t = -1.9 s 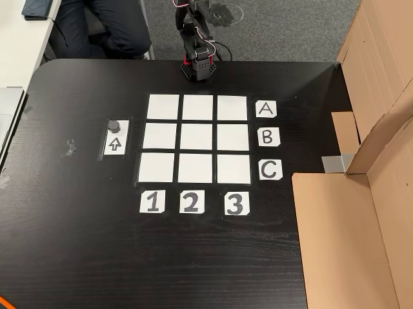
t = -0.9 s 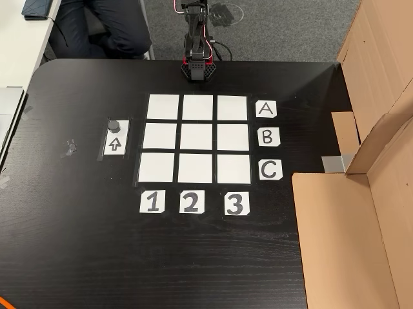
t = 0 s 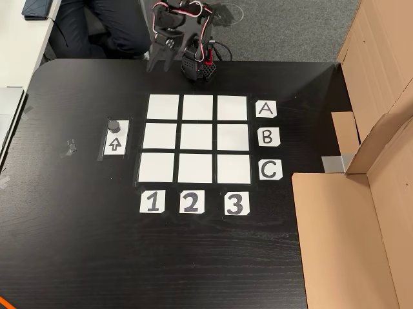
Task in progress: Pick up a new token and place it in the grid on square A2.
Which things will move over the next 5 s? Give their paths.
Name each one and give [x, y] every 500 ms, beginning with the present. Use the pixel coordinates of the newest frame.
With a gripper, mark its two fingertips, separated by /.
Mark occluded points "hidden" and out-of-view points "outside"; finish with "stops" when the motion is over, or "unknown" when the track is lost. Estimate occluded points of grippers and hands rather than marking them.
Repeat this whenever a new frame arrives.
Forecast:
black robot gripper: [148, 71]/[166, 71] [138, 82]/[159, 75] [137, 87]/[156, 79] [133, 90]/[151, 81] [128, 93]/[145, 82] [124, 97]/[138, 84] [115, 108]/[129, 94] [110, 118]/[122, 102] [109, 124]/[119, 108] [109, 129]/[119, 112] [110, 134]/[119, 116]

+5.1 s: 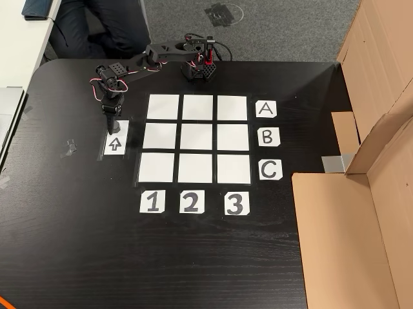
dark gray cylindrical token: [114, 127] [114, 127] [114, 127] [114, 125] [113, 123] [113, 123] [114, 124] [114, 124] [113, 122] [114, 120] [126, 123]
black robot gripper: [110, 135]/[119, 117] [109, 136]/[118, 120] [108, 138]/[118, 121] [111, 135]/[118, 121] [113, 131]/[118, 121] [113, 132]/[118, 121] [111, 134]/[118, 121] [110, 132]/[118, 120] [108, 128]/[117, 118] [109, 126]/[117, 116] [123, 129]/[128, 120]

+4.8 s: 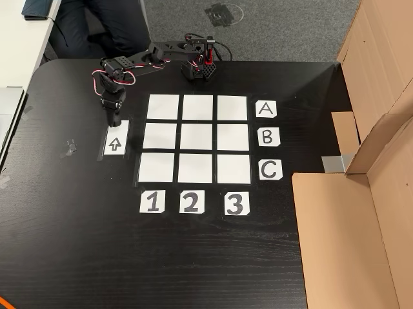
dark gray cylindrical token: [116, 120] [141, 128] [170, 117] [189, 99] [198, 93] [199, 97] [199, 98] [200, 102] stops
black robot gripper: [112, 126]/[119, 117] [139, 134]/[142, 125] [171, 122]/[168, 116] [191, 106]/[186, 102] [201, 99]/[194, 97] [203, 102]/[195, 99] [203, 104]/[196, 101] [204, 106]/[194, 101] stops

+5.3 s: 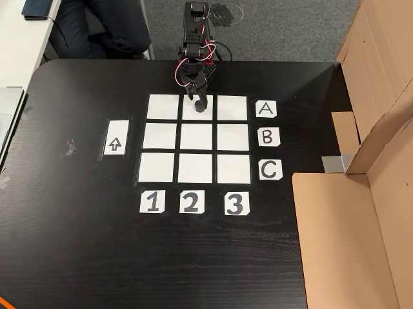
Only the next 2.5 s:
black robot gripper: [206, 108]/[192, 100] [206, 100]/[192, 95] [204, 92]/[192, 89] [200, 81]/[192, 80] [199, 68]/[192, 69] [205, 64]/[195, 63]

